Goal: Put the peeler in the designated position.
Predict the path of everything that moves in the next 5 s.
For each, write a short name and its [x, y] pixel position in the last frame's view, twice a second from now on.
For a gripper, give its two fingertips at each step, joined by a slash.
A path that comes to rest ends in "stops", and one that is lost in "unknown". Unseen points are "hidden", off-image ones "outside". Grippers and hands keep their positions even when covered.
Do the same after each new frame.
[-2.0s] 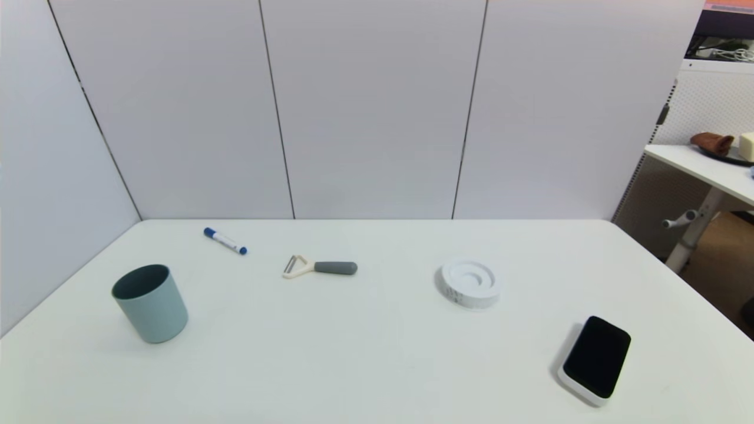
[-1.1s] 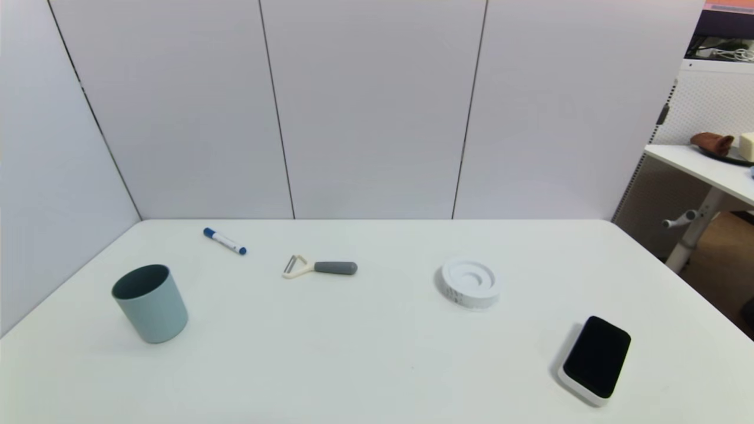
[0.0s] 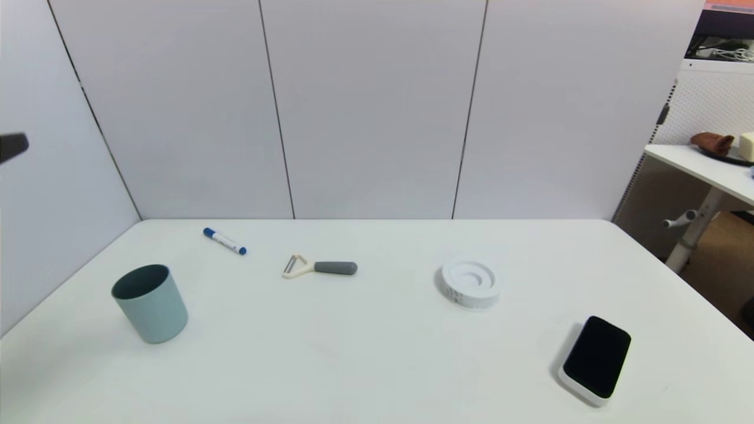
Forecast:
peeler with grey handle and cream head: [319, 267] [319, 267] [319, 267] [319, 267] [319, 267] [319, 267] [319, 268] [320, 269] [320, 270] [314, 258] [296, 220]
robot's left gripper: outside/[16, 140] outside/[176, 49] [263, 112]/[276, 176] [318, 181]/[314, 236] [337, 221]/[341, 264] [342, 227]/[348, 265] [341, 239]/[346, 274] [344, 245]/[348, 280] [344, 255]/[347, 279] [346, 270]/[347, 276] [337, 227]/[338, 234]

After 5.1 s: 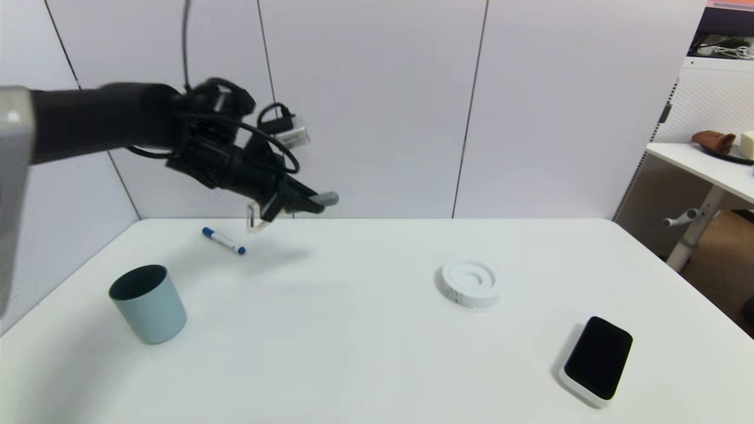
peeler with grey handle and cream head: [291, 210] [85, 155] [12, 258] [27, 286] [53, 301] [73, 311] [78, 309] [81, 309] [91, 323] stops
robot's left gripper: [323, 203]/[325, 209] [133, 124]/[143, 131] [14, 244]/[28, 246] [41, 279]/[55, 279] [86, 286]/[96, 285] [95, 290]/[105, 290] [102, 292]/[112, 292] [96, 284]/[116, 284] [61, 233]/[106, 236] outside outside/[69, 326]

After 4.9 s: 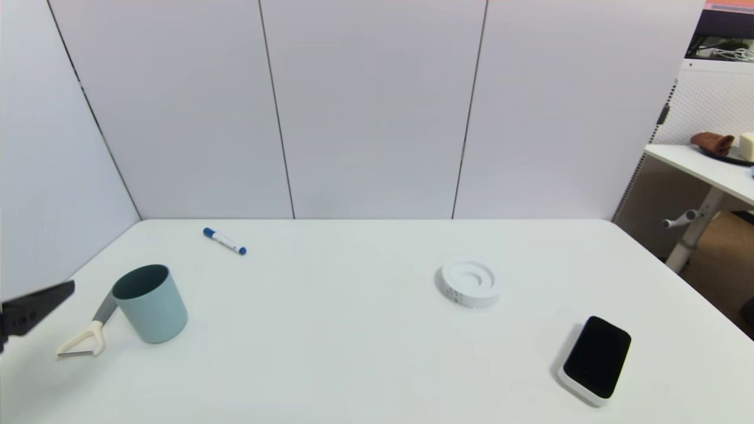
robot's left gripper: outside/[57, 282] outside/[59, 420] outside outside stops

